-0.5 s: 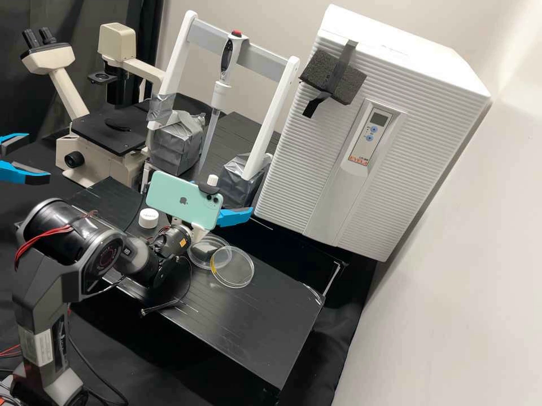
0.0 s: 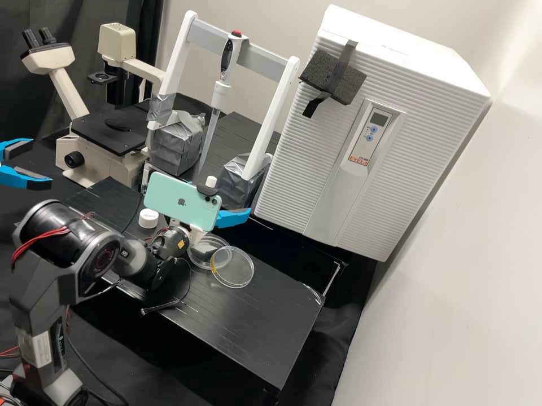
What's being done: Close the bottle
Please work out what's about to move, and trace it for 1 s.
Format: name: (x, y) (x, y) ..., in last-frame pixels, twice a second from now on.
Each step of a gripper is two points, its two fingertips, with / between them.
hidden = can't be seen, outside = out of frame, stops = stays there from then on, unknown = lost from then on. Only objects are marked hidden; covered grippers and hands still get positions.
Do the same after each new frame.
robot's right gripper: (250, 212)/(187, 182) (202, 208)/(123, 197) (190, 219)/(110, 214)

